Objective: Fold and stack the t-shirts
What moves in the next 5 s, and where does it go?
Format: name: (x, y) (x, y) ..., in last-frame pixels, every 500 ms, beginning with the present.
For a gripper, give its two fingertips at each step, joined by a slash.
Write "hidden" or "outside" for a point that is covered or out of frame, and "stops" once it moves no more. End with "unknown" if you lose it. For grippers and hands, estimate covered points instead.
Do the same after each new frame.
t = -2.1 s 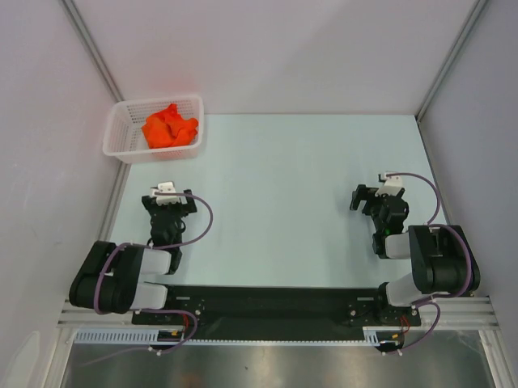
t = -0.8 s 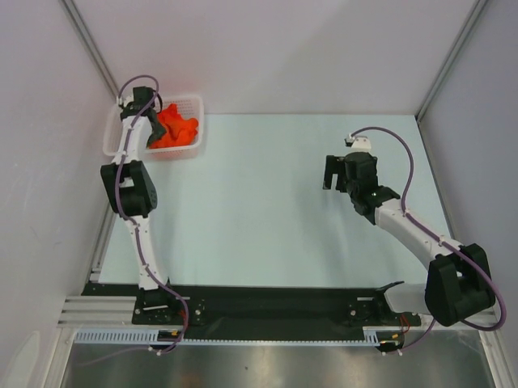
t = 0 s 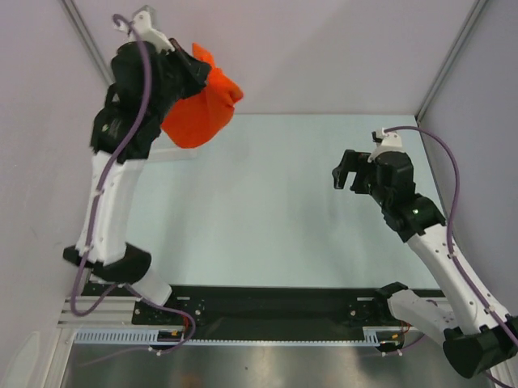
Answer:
orange t-shirt: (199, 105) (274, 222) (280, 231) (280, 231) (280, 231) (288, 230) (302, 220) (299, 199) (307, 209) (333, 228) (336, 229)
robot's left gripper: (205, 64)/(205, 64) (192, 151)/(220, 139) (205, 240)/(228, 234) (206, 241)/(229, 235) (206, 241)/(230, 235) (202, 228)/(227, 222) (202, 215)/(227, 212) (191, 212)/(216, 210) (218, 238)/(246, 245) (249, 249)/(277, 259) (264, 246)/(289, 254)
robot's right gripper: (334, 171)/(363, 173) (333, 194)/(361, 196) (301, 242)/(318, 241) (279, 220)/(297, 217) (275, 211)/(281, 209) (285, 178)/(285, 178) (295, 153)/(295, 153) (312, 105)/(312, 105) (350, 114)/(350, 114) (358, 163)/(358, 163) (369, 168)/(369, 168)

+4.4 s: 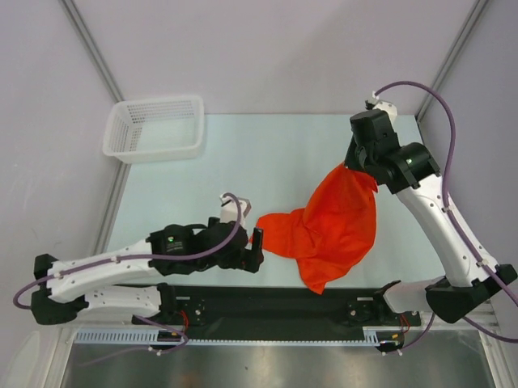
orange t-shirt: (332, 227) (335, 229) (339, 230) (294, 218) (234, 198) (242, 200) (263, 208) (273, 211) stops
robot's left gripper: (233, 249)/(262, 258) (262, 246)/(288, 255) (280, 246)/(289, 249) (251, 194)/(251, 194) (196, 81)/(196, 81) (304, 114)/(327, 118) (244, 158)/(268, 161) (198, 253)/(218, 249) (198, 264)/(217, 258) (201, 277)/(219, 269) (212, 277)/(221, 271)
robot's right gripper: (352, 157)/(352, 157) (369, 166)/(369, 166) (372, 173)/(372, 173) (359, 197)/(359, 197) (263, 251)/(263, 251) (324, 215)/(329, 226) (335, 245)/(345, 248) (301, 284)/(314, 278) (295, 278)/(303, 274) (302, 271)/(302, 271) (315, 246)/(315, 246)

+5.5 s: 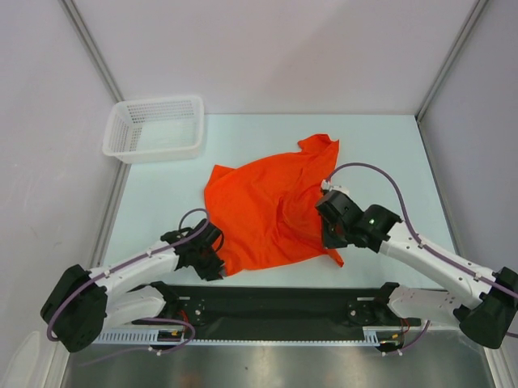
orange t-shirt: (272, 208) (275, 203) (274, 187) (232, 197) (261, 148) (293, 162) (320, 213) (301, 213) (297, 192) (296, 185) (294, 188)
robot's left gripper: (222, 276)/(224, 275) (208, 247)/(208, 247) (164, 182)/(164, 182) (145, 140)/(145, 140) (123, 76)/(123, 76) (124, 119)/(124, 119) (175, 153)/(175, 153) (200, 160)/(200, 160) (212, 138)/(212, 138) (204, 134)/(204, 134) (207, 135)/(207, 135)
robot's right gripper: (325, 241)/(325, 241) (355, 209)/(355, 209) (380, 173)/(380, 173) (372, 131)/(372, 131) (429, 62)/(429, 62) (464, 73)/(464, 73) (447, 95)/(447, 95) (377, 123)/(377, 123) (363, 108)/(363, 108) (356, 101)/(356, 101) (353, 123)/(353, 123)

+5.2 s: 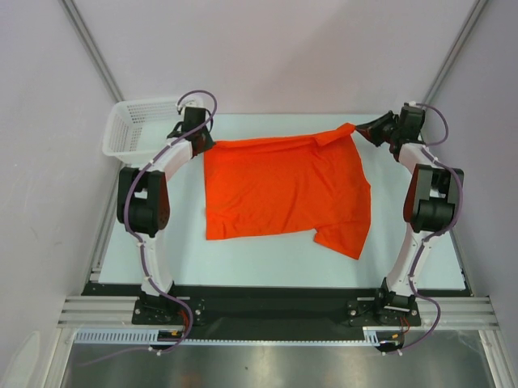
robot's left gripper: (207, 145)/(207, 145) (205, 165)/(205, 165) (207, 173)/(207, 173) (206, 175)/(206, 175) (204, 179)/(205, 179) (194, 179)/(204, 175) (214, 154)/(218, 152) (219, 160)/(222, 158) stops
robot's right gripper: (356, 128)/(356, 128) (353, 152)/(353, 152) (357, 165)/(357, 165) (356, 173)/(356, 173) (356, 176)/(356, 176) (358, 179)/(362, 184) (357, 124)/(365, 131) (348, 133)/(354, 138) (348, 137)/(355, 143) (350, 139)/(356, 145) (353, 143)/(353, 143)

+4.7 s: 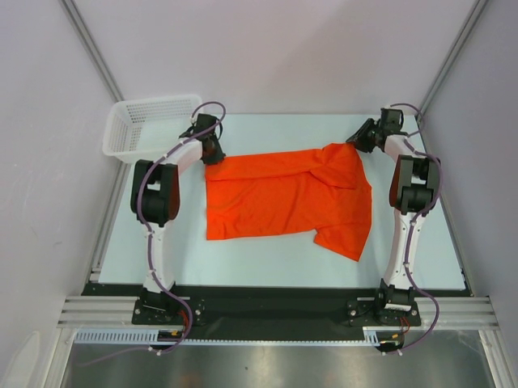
robot's left gripper: (217, 162)/(220, 161) (218, 165)/(221, 163) (216, 166)/(223, 163) (215, 165)/(223, 164) (212, 177)/(218, 176) (210, 170)/(216, 169) (209, 171)/(216, 170) (208, 173)/(213, 172) (207, 177)/(211, 176) stops
robot's right gripper: (348, 141)/(352, 145) (357, 146)/(357, 146) (363, 142)/(367, 146) (353, 153)/(360, 160) (343, 180)/(348, 185) (348, 180)/(355, 186) (347, 182)/(352, 186) (350, 178)/(350, 178) (352, 178)/(352, 178) (344, 190)/(344, 190) (346, 193)/(346, 193)

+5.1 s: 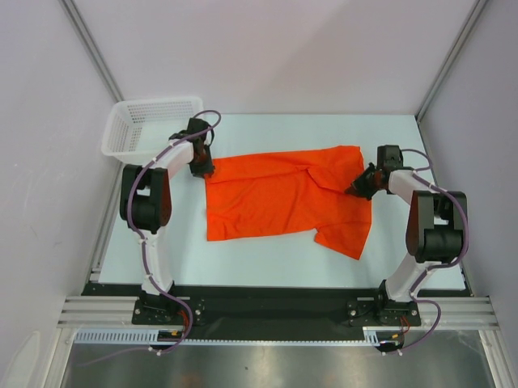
robot's left gripper: (204, 177)/(209, 176) (204, 175)/(209, 174) (206, 170)/(211, 169) (209, 162)/(214, 161) (212, 163)/(216, 162) (217, 164)/(221, 163) (218, 165)/(220, 164) (217, 165)/(224, 162) (218, 165)/(229, 162) (216, 185)/(227, 183) (215, 183)/(226, 181)
robot's right gripper: (347, 191)/(347, 191) (342, 197)/(342, 197) (348, 178)/(355, 187) (363, 139)/(370, 147) (357, 139)/(362, 146) (356, 145)/(360, 150) (362, 152)/(362, 152) (364, 150)/(367, 153) (336, 147)/(350, 150) (309, 185)/(317, 181) (319, 183)/(320, 182)

